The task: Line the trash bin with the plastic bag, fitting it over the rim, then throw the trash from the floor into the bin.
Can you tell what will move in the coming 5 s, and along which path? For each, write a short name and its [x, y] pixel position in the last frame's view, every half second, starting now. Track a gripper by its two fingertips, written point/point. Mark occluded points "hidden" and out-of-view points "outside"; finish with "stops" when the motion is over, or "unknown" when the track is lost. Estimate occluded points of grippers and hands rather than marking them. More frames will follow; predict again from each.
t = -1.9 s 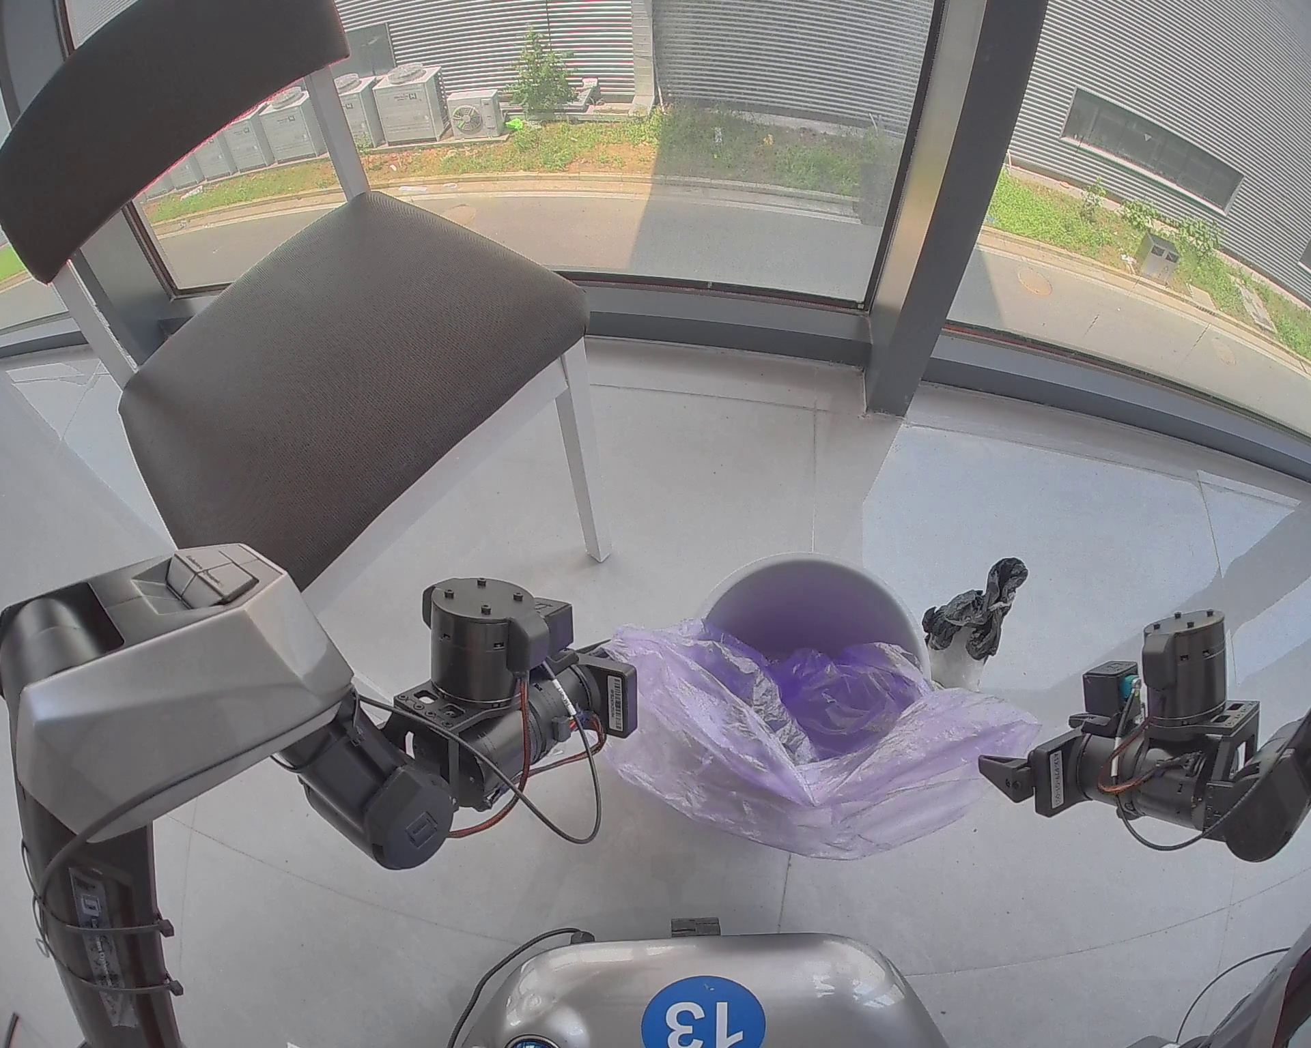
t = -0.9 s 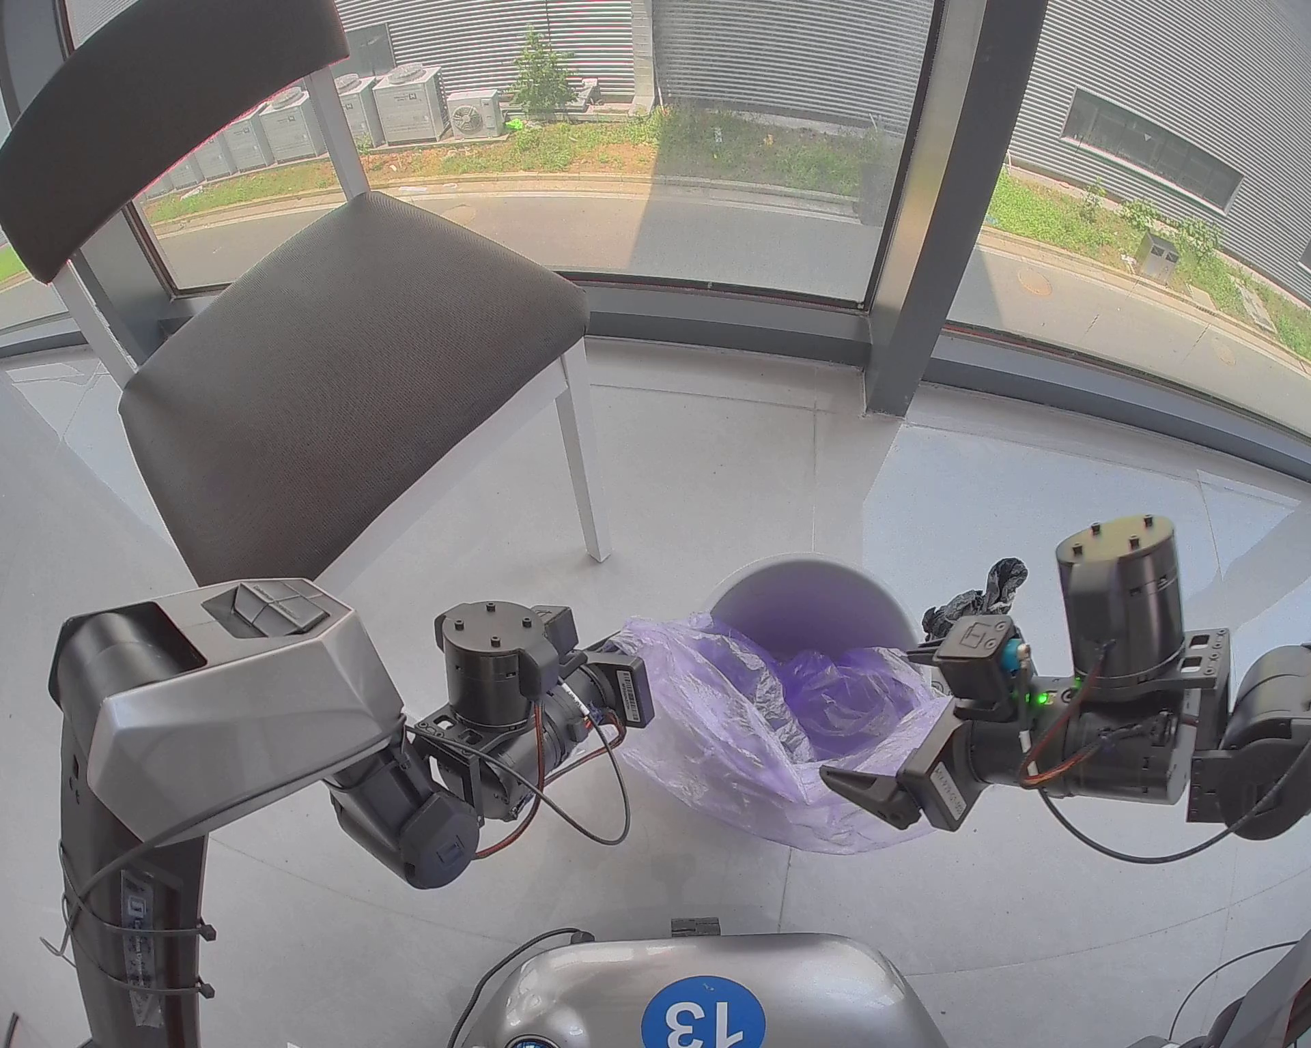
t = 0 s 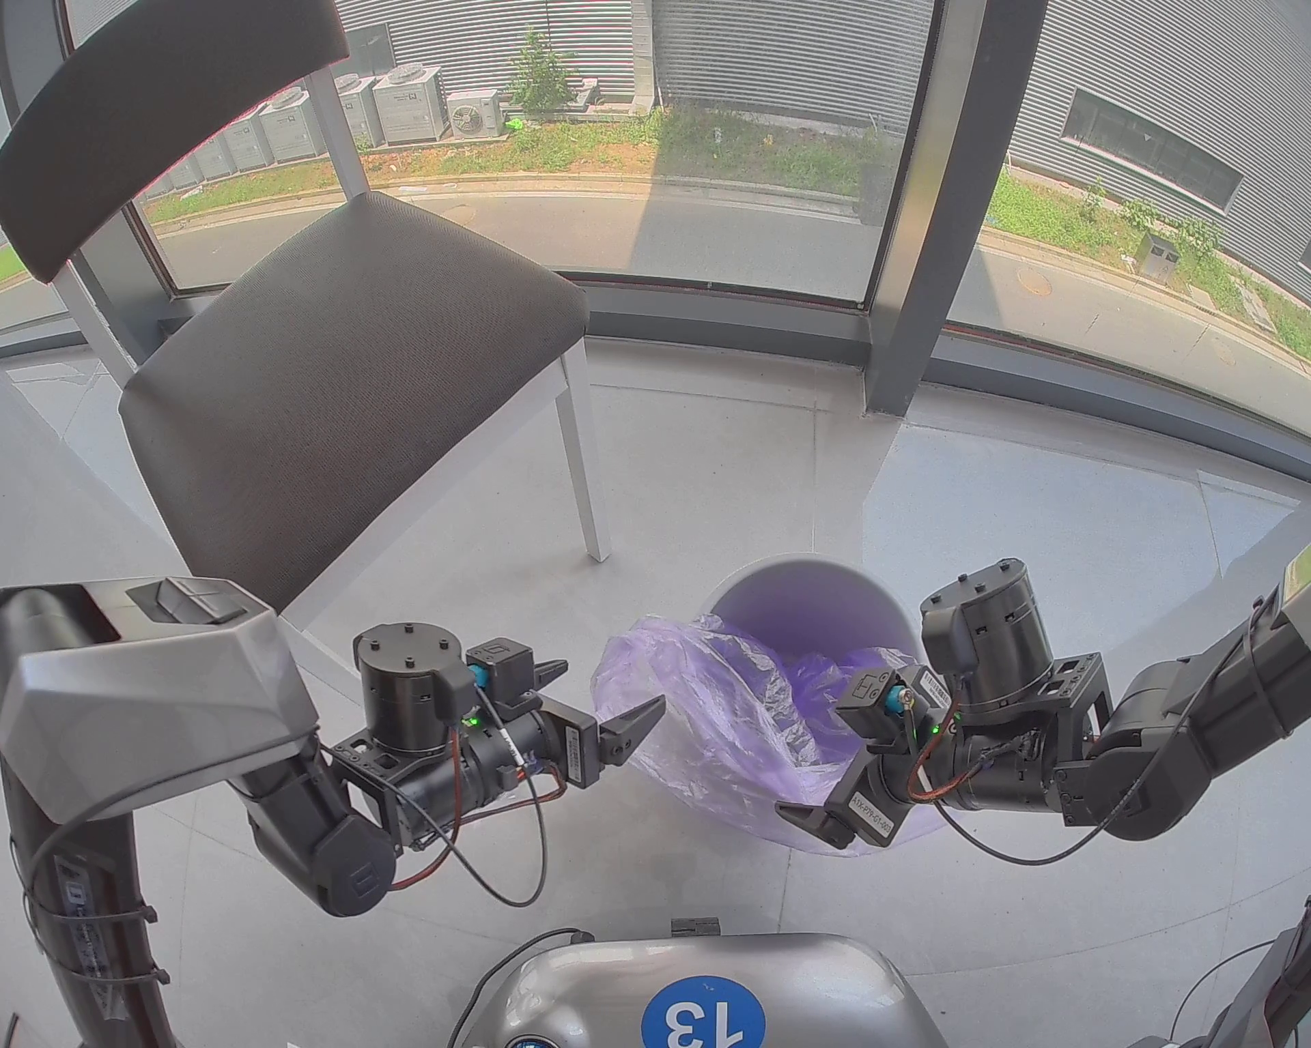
purple plastic bag: [799, 733] [799, 733] [799, 733] [797, 733] [794, 733] [799, 718] [809, 692] [819, 667] [817, 660] [814, 653] [812, 646]
robot's left gripper: [564, 672]/[657, 711] [539, 632]/[635, 674] stops
robot's right gripper: [782, 807]/[851, 702] [770, 824]/[836, 722] [759, 833]/[824, 735] [773, 797]/[789, 773] [808, 738]/[812, 734] [861, 601]/[864, 597] [868, 548]/[872, 546] [855, 502]/[860, 500] [837, 493]/[842, 491] [833, 477]/[837, 475] [820, 461]/[824, 460]

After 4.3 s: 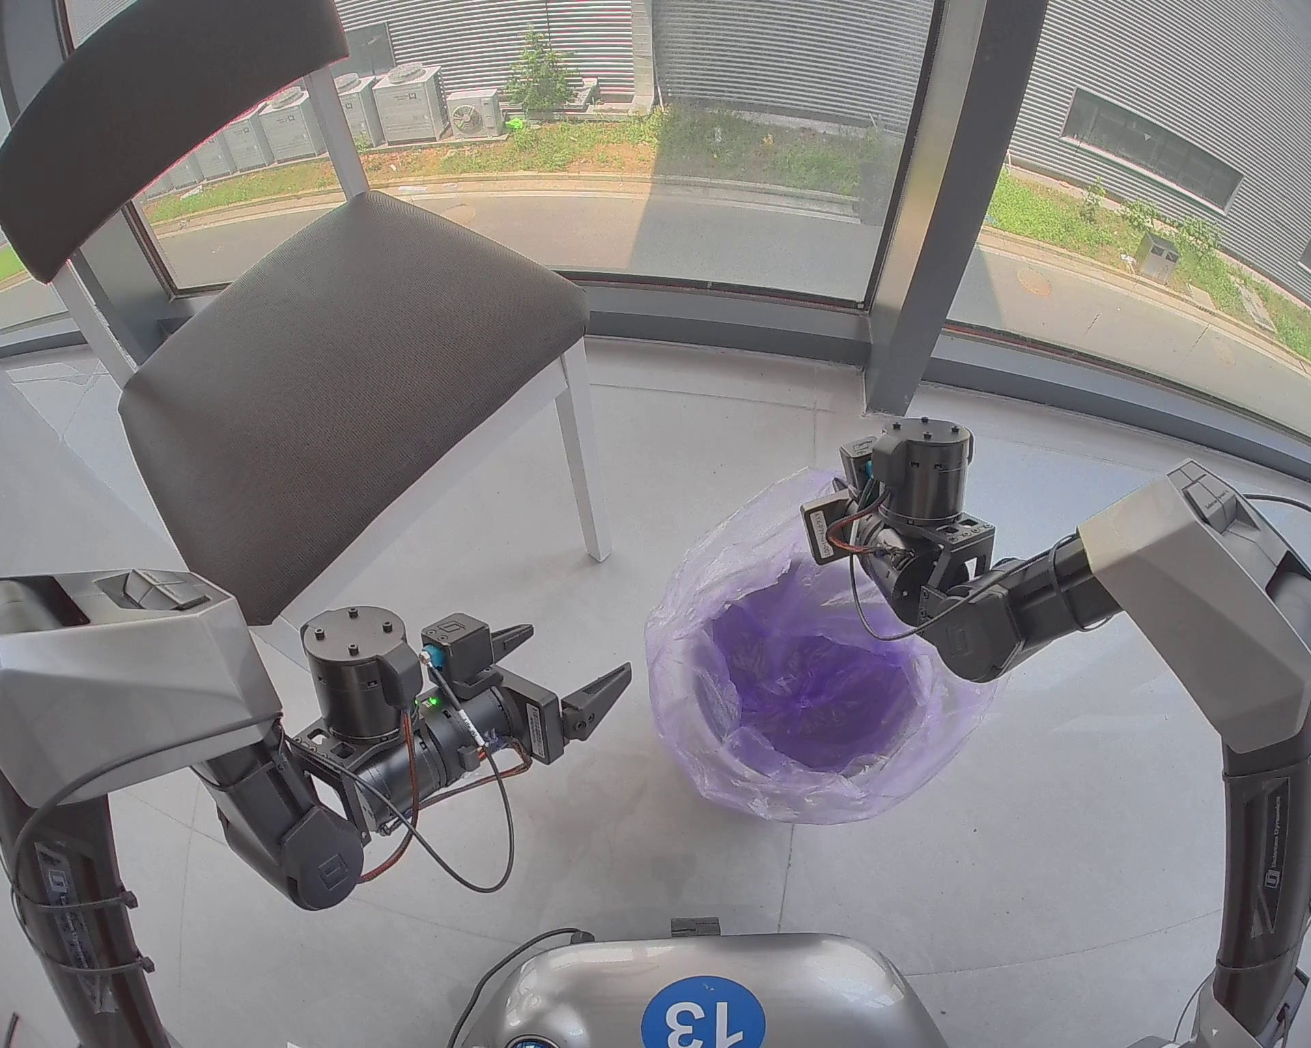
robot's left gripper: [536, 635]/[629, 677] [534, 630]/[628, 672] [538, 631]/[632, 675] [537, 626]/[631, 670] [547, 615]/[642, 660] [566, 614]/[669, 656] [593, 541]/[703, 566] [643, 515]/[752, 535] [646, 539]/[750, 559] [635, 540]/[737, 559] [622, 538]/[722, 552]
robot's right gripper: [838, 478]/[842, 477] [825, 471]/[830, 470] [812, 463]/[817, 462] [769, 485]/[866, 462] [799, 517]/[895, 482] [843, 528]/[942, 481] [864, 512]/[968, 483] [859, 537]/[953, 524] [857, 535]/[946, 529] [867, 525]/[953, 524] [868, 535]/[953, 533]

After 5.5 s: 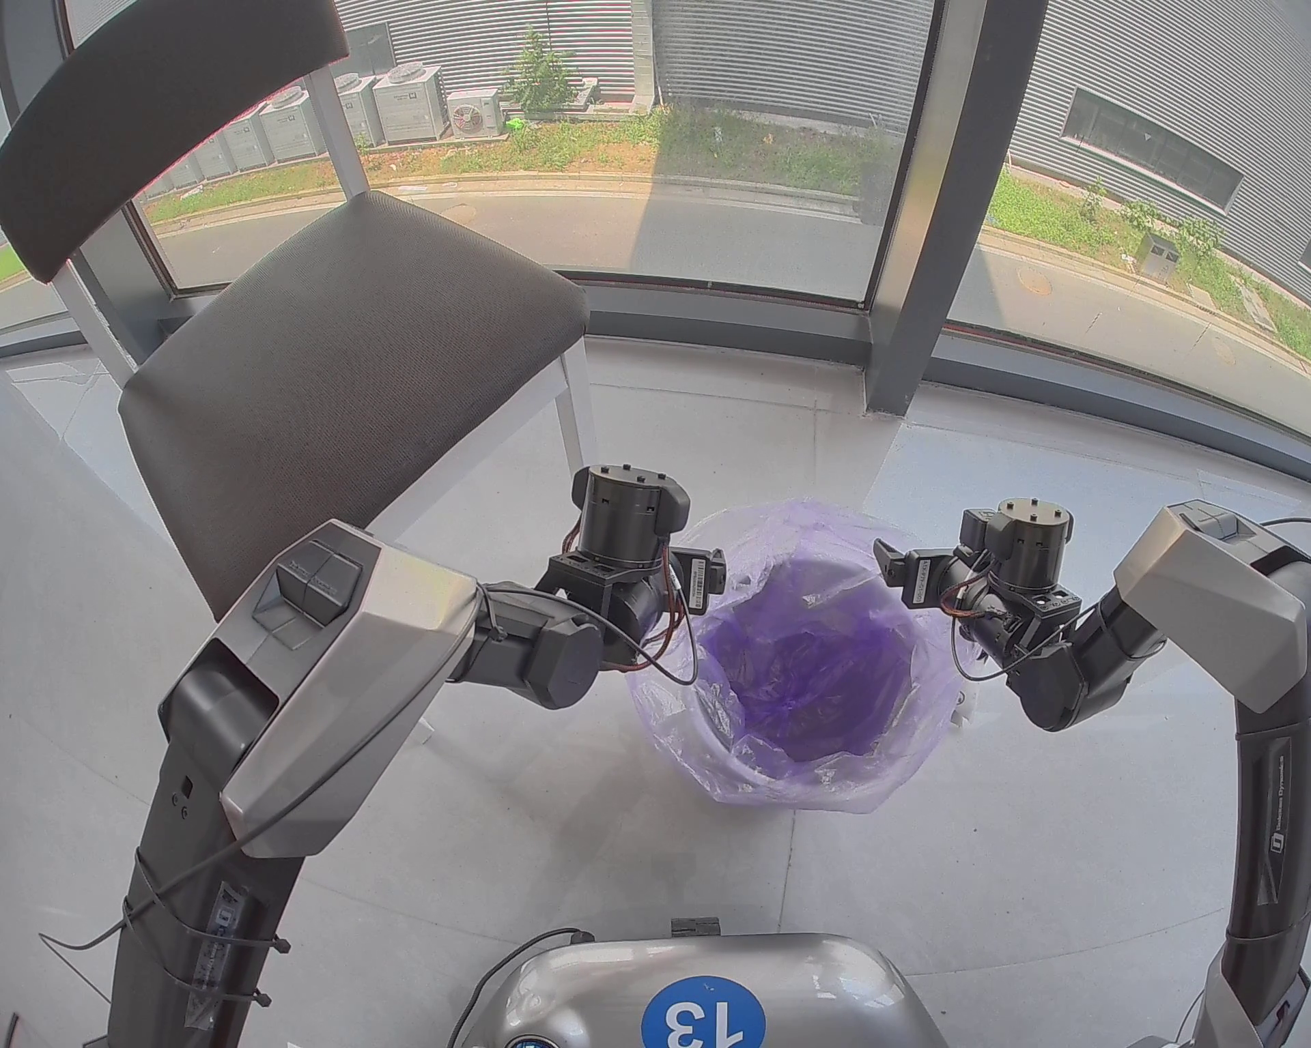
purple plastic bag: [797, 657] [797, 671] [798, 682] [803, 700] [806, 697] [813, 690] [812, 693] stops
robot's left gripper: [619, 549]/[716, 562] [613, 565]/[707, 579] [606, 578]/[698, 588] [608, 598]/[700, 606] [599, 583]/[693, 589] [576, 591]/[676, 596] [557, 614]/[661, 622] [556, 645]/[662, 657] [568, 654]/[675, 669] [572, 684]/[674, 700] [592, 714]/[682, 730]
robot's right gripper: [878, 542]/[959, 542] [888, 554]/[965, 554] [896, 560]/[972, 562] [896, 574]/[971, 575] [909, 554]/[984, 560] [934, 537]/[1010, 543] [934, 577]/[1007, 580] [929, 624]/[998, 627] [930, 625]/[999, 629] [969, 568]/[1042, 570] [958, 574]/[1038, 561]

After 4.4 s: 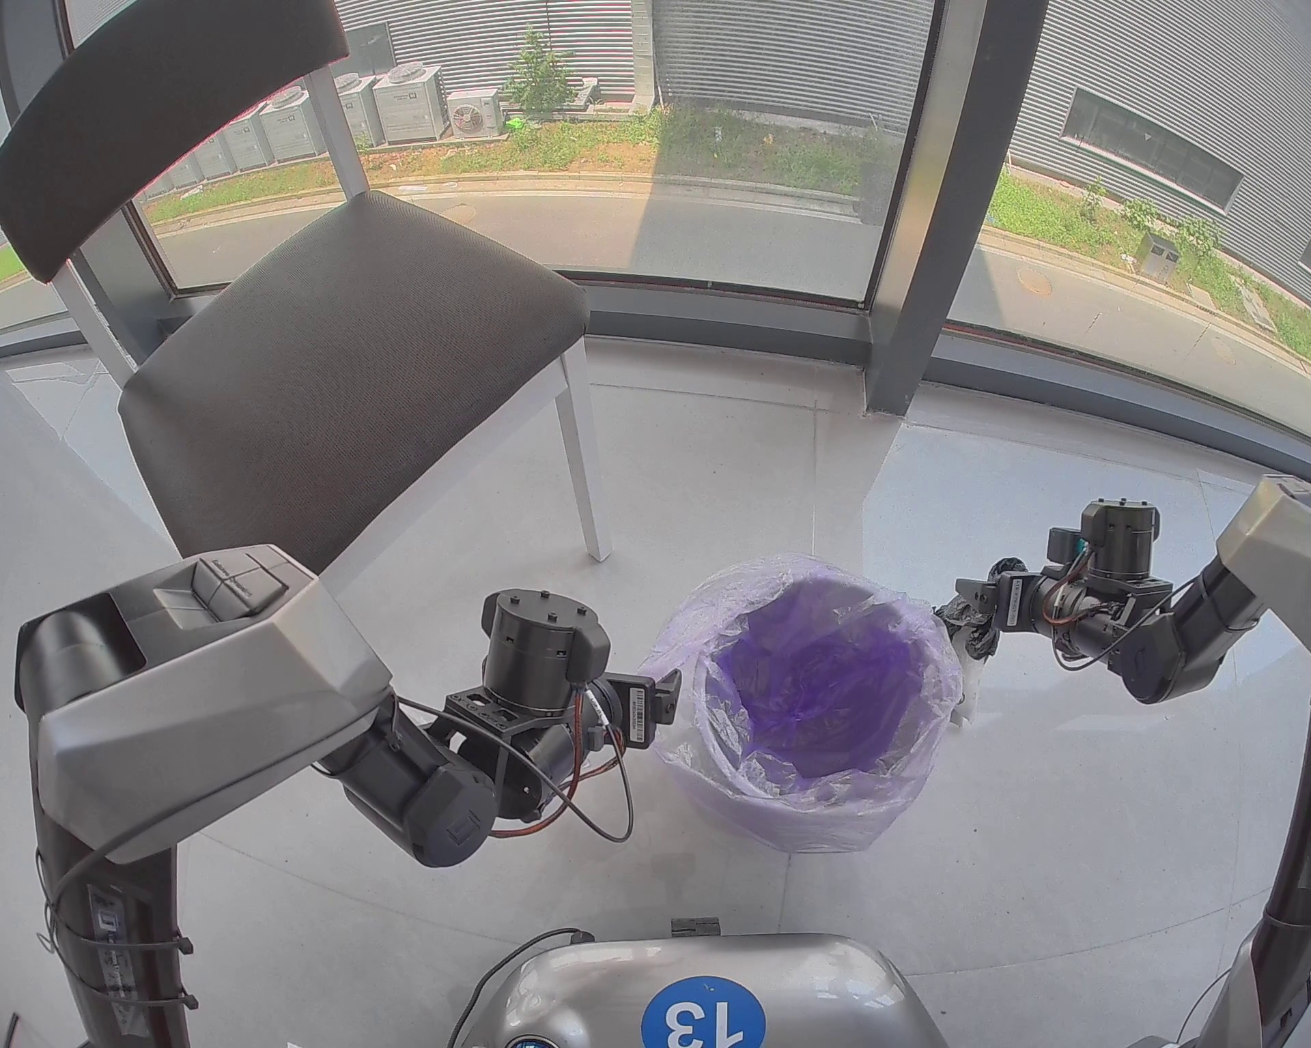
robot's left gripper: [573, 671]/[677, 687] [585, 715]/[678, 731] [597, 724]/[683, 738] [569, 714]/[660, 727] [564, 693]/[659, 704] [558, 659]/[659, 672] [564, 650]/[667, 662] [567, 649]/[670, 664] [568, 655]/[670, 670] stops
robot's right gripper: [963, 578]/[1035, 581] [966, 566]/[1044, 558] [939, 603]/[1021, 578] [945, 615]/[1029, 590] [915, 651]/[1013, 629] [855, 695]/[968, 677] [860, 746]/[971, 739] [879, 751]/[985, 750] [928, 756]/[940, 756] [944, 780]/[949, 780] [926, 805]/[931, 805]

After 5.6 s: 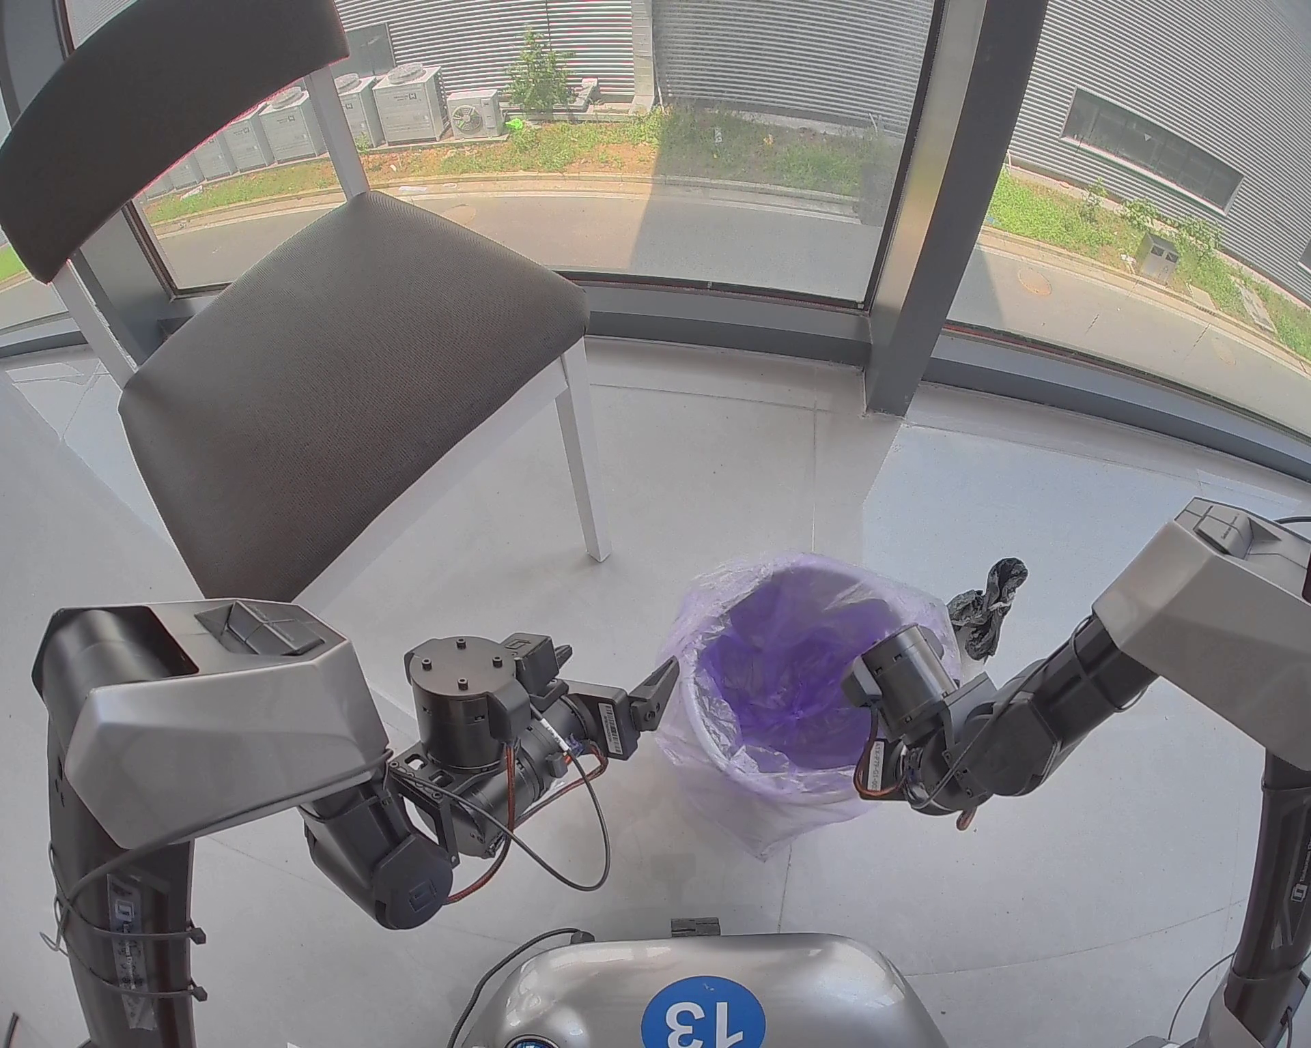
purple plastic bag: [807, 698] [778, 671] [774, 677] [772, 673] [769, 665] [767, 657] stops
gray round trash bin: [801, 684] [777, 660] [774, 657] [773, 653] [771, 648] [769, 644] stops
robot's right gripper: [909, 762]/[915, 763] [899, 711]/[903, 711] [929, 763]/[934, 763] [930, 787]/[935, 786] [915, 756]/[919, 756] [907, 726]/[912, 726] [900, 711]/[905, 712] [905, 713]/[909, 714] [903, 719]/[907, 719] [916, 735]/[921, 736] [889, 709]/[974, 689]

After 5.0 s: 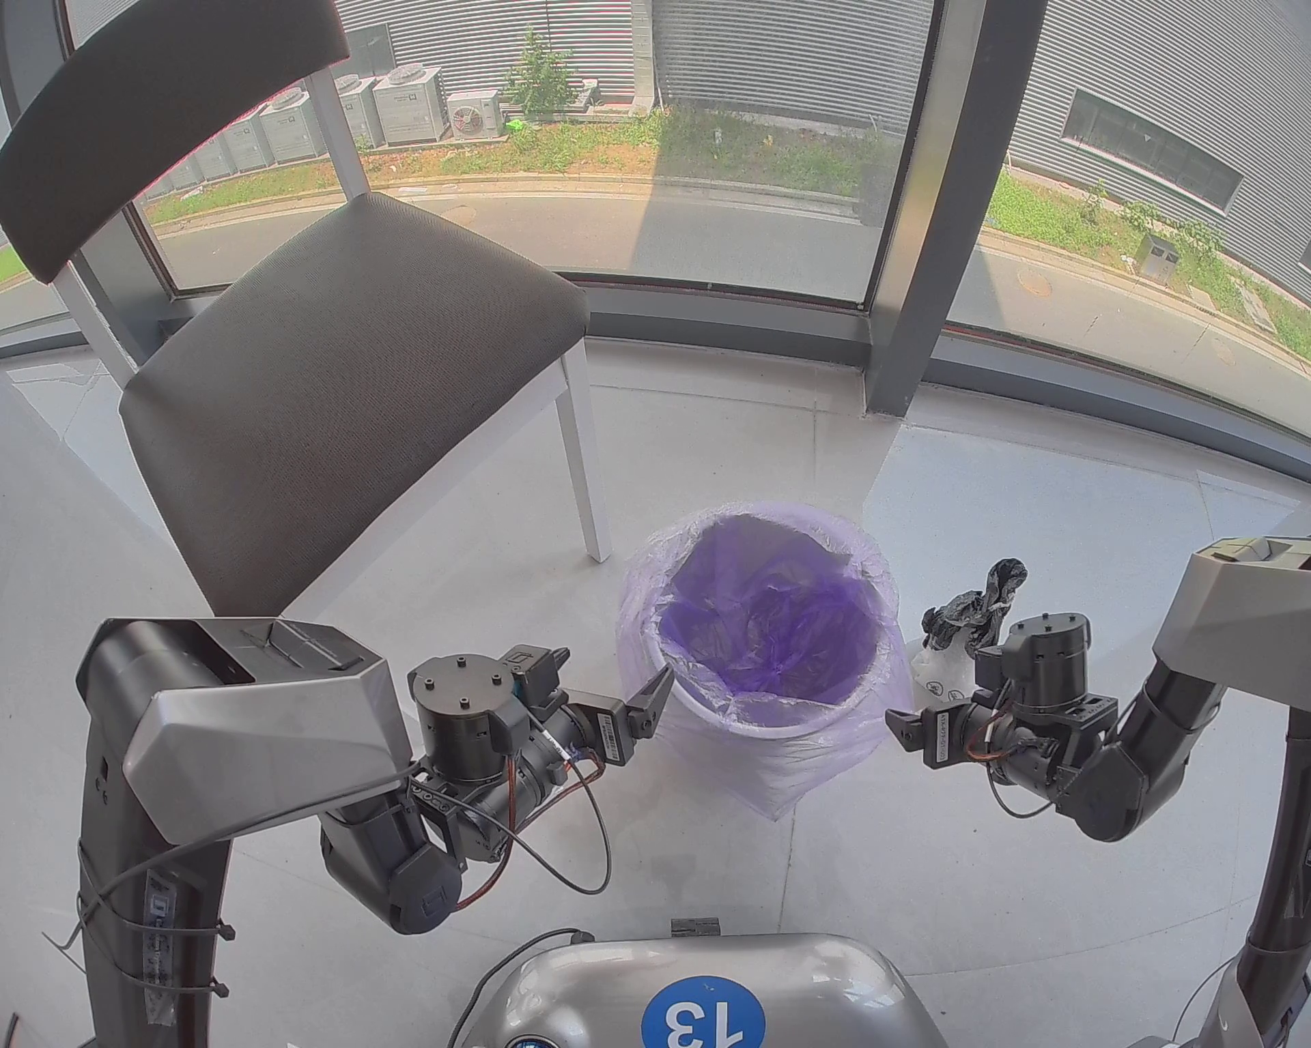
robot's right gripper: [889, 709]/[974, 689] [850, 780]/[928, 725] [820, 810]/[889, 747] [807, 794]/[875, 732] [828, 765]/[838, 756] [837, 764]/[850, 753] [815, 781]/[873, 712] [812, 769]/[861, 712] [836, 741]/[839, 738] [828, 741]/[831, 738] [820, 758]/[847, 727]

